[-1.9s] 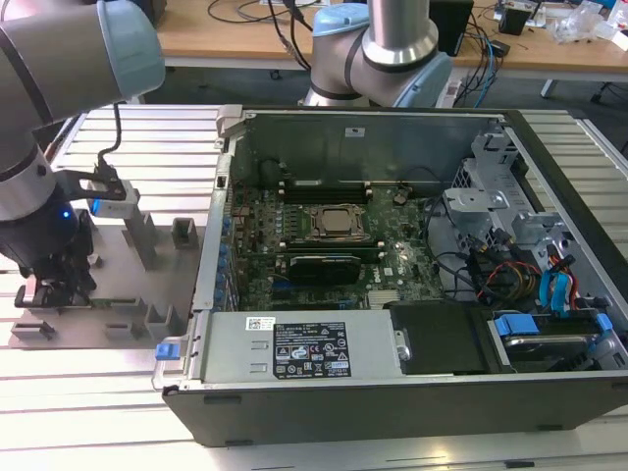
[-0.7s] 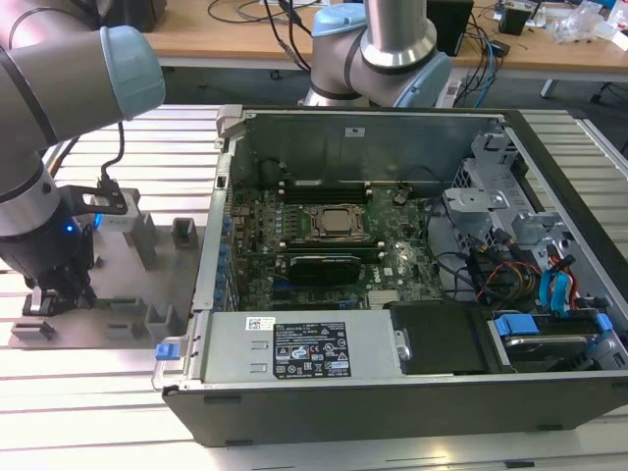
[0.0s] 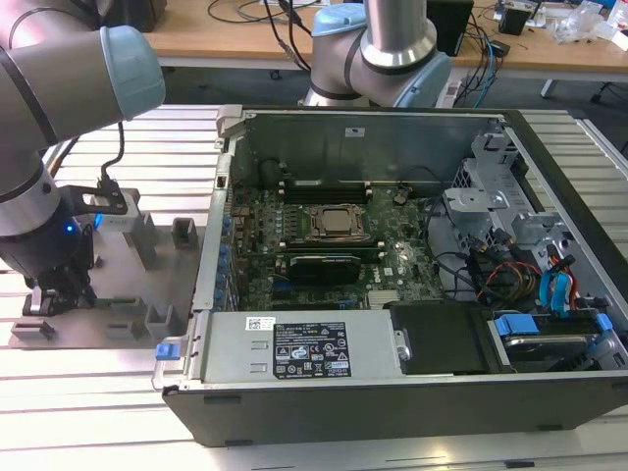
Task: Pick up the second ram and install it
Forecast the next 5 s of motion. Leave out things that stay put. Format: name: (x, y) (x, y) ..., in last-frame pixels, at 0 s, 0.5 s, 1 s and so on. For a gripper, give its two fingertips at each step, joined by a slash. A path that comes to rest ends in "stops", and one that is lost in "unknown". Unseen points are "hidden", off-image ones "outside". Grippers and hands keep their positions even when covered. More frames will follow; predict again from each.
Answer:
green RAM stick: (82, 303) (79, 301) (77, 298) (74, 295) (70, 288) (63, 280) (57, 272) (51, 264) (45, 256) (37, 246) (28, 235)
gripper: (89, 301)/(88, 303) (89, 300)/(88, 302) (85, 294)/(84, 296) (82, 290)/(81, 292) (78, 285)/(78, 287) (72, 277)/(72, 279) (67, 269)/(66, 271) (61, 261)/(60, 263) (54, 251)/(53, 253) (47, 240)/(46, 243) (40, 230)/(39, 232)

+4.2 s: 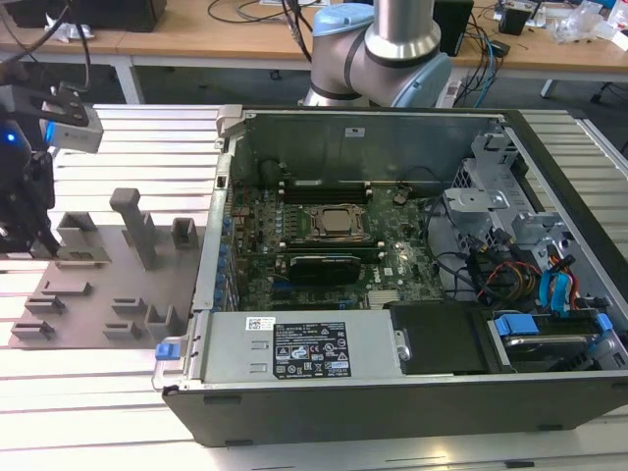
green RAM stick: (42, 253) (34, 242) (25, 231) (16, 220) (7, 209) (3, 197) (2, 186) (1, 175) (0, 163) (0, 155) (0, 148)
gripper: (53, 248)/(51, 250) (43, 234)/(42, 237) (36, 225)/(35, 227) (29, 215)/(28, 217) (21, 203)/(20, 205) (13, 192)/(11, 194) (6, 182)/(5, 184) outside outside outside outside

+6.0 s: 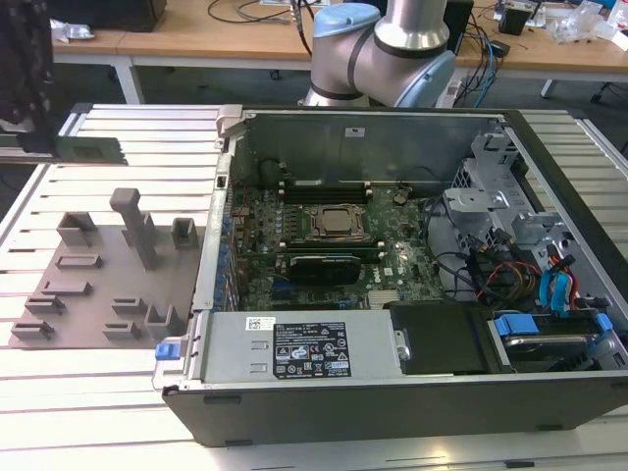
green RAM stick: (37, 148) (87, 161) (142, 175) (192, 187) (230, 189) (268, 191) (306, 193) (346, 194) (368, 179) (374, 175) (376, 174)
gripper: (52, 144)/(50, 146) (104, 156)/(103, 158) (146, 168)/(146, 170) (185, 179)/(184, 181) (244, 189)/(244, 191) (286, 190)/(286, 192) (318, 191)/(318, 193) (350, 191)/(350, 193) (370, 176)/(371, 178) (381, 167)/(381, 169) (378, 171)/(378, 173)

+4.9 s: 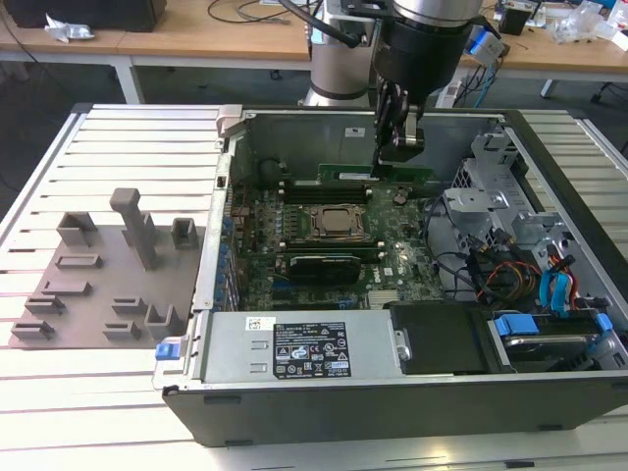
green RAM stick: (376, 174) (375, 175) (374, 176) (374, 179) (372, 187) (371, 194) (369, 202) (368, 207) (366, 212) (364, 218) (362, 222)
gripper: (378, 171)/(378, 173) (378, 171)/(378, 173) (378, 171)/(378, 173) (377, 177)/(377, 179) (375, 185)/(375, 187) (373, 191)/(374, 193) (372, 198)/(372, 199) (370, 204)/(371, 206) (369, 209)/(370, 211) (368, 215)/(368, 217) (367, 220)/(367, 222)

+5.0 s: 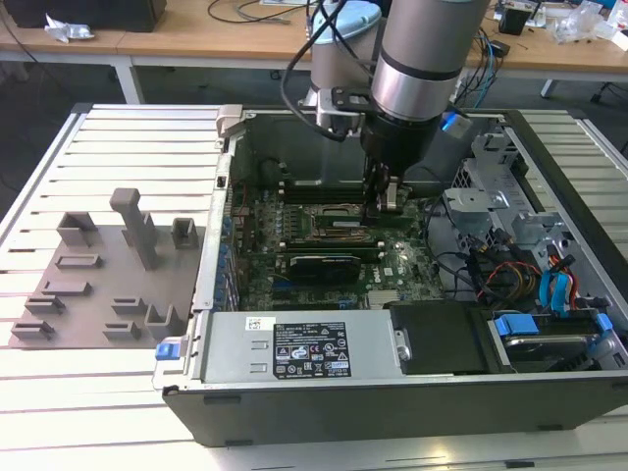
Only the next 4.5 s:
green RAM stick: (362, 222) (355, 223) (350, 225) (347, 230) (345, 235) (340, 237) (334, 237) stops
gripper: (367, 220)/(367, 222) (360, 220)/(360, 222) (353, 223)/(353, 224) (351, 228)/(352, 229) (350, 233)/(350, 235) (340, 235)/(340, 237) stops

